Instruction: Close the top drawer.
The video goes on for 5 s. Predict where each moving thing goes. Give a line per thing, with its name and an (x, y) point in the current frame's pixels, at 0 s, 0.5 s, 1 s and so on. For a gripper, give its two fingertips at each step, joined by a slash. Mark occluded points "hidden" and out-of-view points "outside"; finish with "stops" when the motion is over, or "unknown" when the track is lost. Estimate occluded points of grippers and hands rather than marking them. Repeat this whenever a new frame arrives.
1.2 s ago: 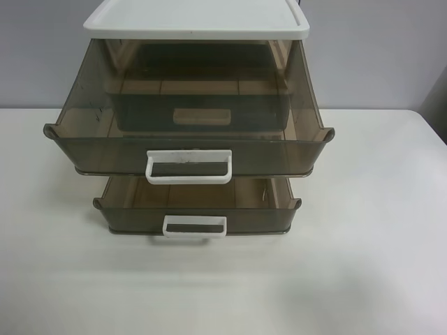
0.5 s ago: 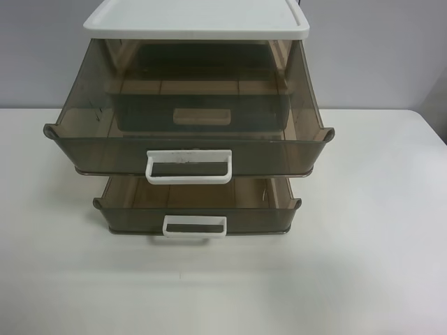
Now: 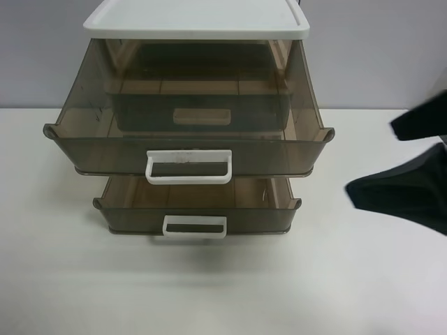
translucent brown drawer with white handle: (189, 109) (189, 109) (189, 109) (190, 100) (191, 90) (193, 79) (195, 68) (197, 64) stops
black robot gripper: (347, 188)/(392, 126) (225, 289)/(169, 259) (185, 327)/(147, 306) (178, 308)/(147, 290) (178, 272)/(150, 254) (176, 220)/(147, 201) (173, 169)/(145, 148) (173, 145)/(146, 120) (173, 132)/(145, 102) outside outside

